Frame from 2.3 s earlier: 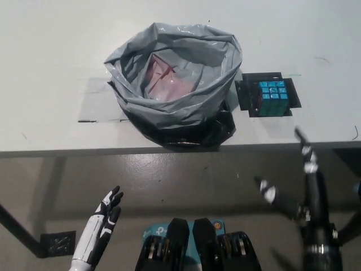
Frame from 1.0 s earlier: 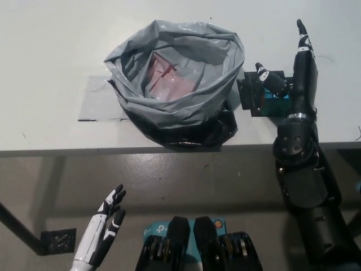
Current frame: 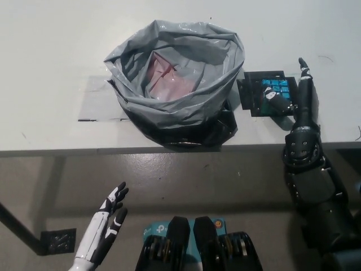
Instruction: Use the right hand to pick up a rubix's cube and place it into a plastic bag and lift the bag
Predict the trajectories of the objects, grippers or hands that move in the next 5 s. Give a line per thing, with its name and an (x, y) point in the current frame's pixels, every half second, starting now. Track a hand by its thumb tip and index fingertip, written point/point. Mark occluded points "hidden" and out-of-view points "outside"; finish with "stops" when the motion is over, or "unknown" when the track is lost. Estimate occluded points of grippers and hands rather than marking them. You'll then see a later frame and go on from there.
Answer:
rubik's cube: (274, 98) (272, 96) (267, 95) (264, 93) (263, 94) (265, 106) (264, 111) stops
left hand: (125, 208)/(125, 182) (127, 206)/(127, 180) (127, 203)/(127, 177) (127, 200)/(128, 173) (128, 197)/(128, 169) (129, 193)/(129, 165) stops
right hand: (265, 86)/(301, 58) (260, 84)/(292, 58) (254, 86)/(284, 62) (252, 86)/(278, 65) (254, 84)/(272, 71) (268, 82)/(272, 78) (271, 74)/(286, 62) (258, 50)/(306, 17) (254, 63)/(307, 1) (258, 100)/(281, 41) (257, 121)/(263, 64)

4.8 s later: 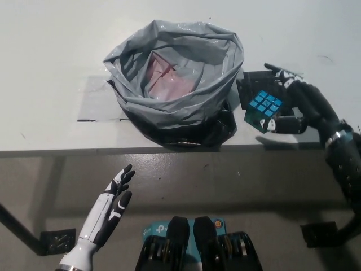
rubik's cube: (264, 111) (264, 111) (264, 111) (264, 111) (263, 107) (263, 93) (274, 72) (285, 16) hidden (168, 34) (155, 82)
left hand: (130, 191)/(131, 165) (131, 192)/(132, 165) (131, 192)/(133, 165) (132, 191)/(133, 164) (132, 190)/(134, 163) (134, 188)/(134, 159) (133, 186)/(134, 158) (134, 186)/(134, 158) (134, 188)/(134, 159) (137, 188)/(136, 159) (139, 186)/(138, 158)
right hand: (261, 123)/(265, 65) (253, 119)/(259, 63) (242, 121)/(252, 67) (247, 123)/(259, 77) (248, 120)/(265, 84) (249, 105)/(266, 74) (261, 81)/(275, 56) (272, 18)/(294, 11) (207, 7)/(225, 0) (155, 40)/(164, 1) (155, 53)/(166, 0)

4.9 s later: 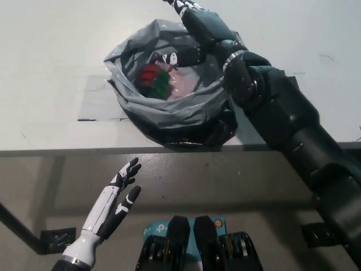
rubik's cube: (155, 82) (155, 81) (154, 81) (154, 81) (155, 81) (157, 80) (165, 81) (170, 81) (174, 81) hidden hidden
grey and black plastic bag: (174, 85) (171, 84) (171, 83) (171, 83) (171, 84) (175, 84) (183, 82) (191, 78) (196, 64) (202, 34) (210, 8)
left hand: (139, 186)/(138, 158) (138, 186)/(139, 159) (140, 187)/(139, 159) (141, 187)/(139, 159) (142, 187)/(140, 159) (142, 188)/(140, 159) (143, 185)/(140, 156) (144, 184)/(141, 155) (145, 185)/(140, 157) stops
right hand: (156, 58)/(164, 0) (153, 36)/(175, 0) (207, 4)/(231, 0) (217, 49)/(236, 0) (204, 71)/(221, 30) (221, 73)/(235, 42) (241, 51)/(252, 36) (251, 43)/(258, 30) (255, 28)/(262, 20) (253, 5)/(258, 0) (254, 0)/(259, 0)

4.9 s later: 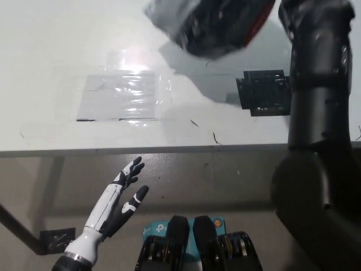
grey and black plastic bag: (210, 8) hidden hidden (144, 65) (152, 79) (159, 85) (163, 83) stops
left hand: (147, 186)/(141, 157) (147, 186)/(142, 158) (149, 186)/(144, 158) (146, 185)/(146, 158) (147, 187)/(147, 159) (150, 188)/(148, 160) (150, 188)/(149, 160) (150, 188)/(149, 160) (148, 185)/(149, 159) (147, 183)/(149, 157) (139, 209)/(141, 184)
right hand: (254, 0)/(259, 0) outside outside (165, 3)/(169, 0) (199, 44)/(206, 40) (217, 69)/(237, 53) (221, 56)/(244, 20) (228, 33)/(254, 0) (258, 79)/(291, 17) (266, 151)/(309, 88) (261, 216)/(297, 162)

